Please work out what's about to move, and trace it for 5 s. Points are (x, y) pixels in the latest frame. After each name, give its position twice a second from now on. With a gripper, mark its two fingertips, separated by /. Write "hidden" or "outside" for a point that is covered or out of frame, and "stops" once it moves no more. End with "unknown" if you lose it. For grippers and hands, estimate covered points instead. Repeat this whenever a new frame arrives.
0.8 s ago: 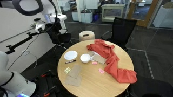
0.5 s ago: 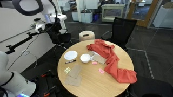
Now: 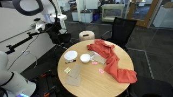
gripper: (64, 46)/(61, 42) (63, 48)/(61, 43) (62, 50)/(59, 46) (65, 53)/(62, 49) (68, 57)/(66, 52) (70, 60)/(68, 55) (70, 61)/(68, 57) (72, 63)/(70, 58) (73, 63)/(72, 59) (74, 63)/(73, 61) (74, 62)/(74, 61)

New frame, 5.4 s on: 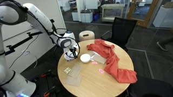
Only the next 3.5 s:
black and white marker: (72, 59) (79, 55) (84, 53) (87, 54) (89, 55) (88, 56) (88, 57) (87, 58)
gripper: (76, 58)/(75, 57) (81, 52)/(80, 51) (88, 51)/(87, 50) (91, 53)/(91, 52) (91, 54)/(91, 53) (91, 55)/(90, 54) (90, 55)/(90, 54) (90, 54)/(89, 50)

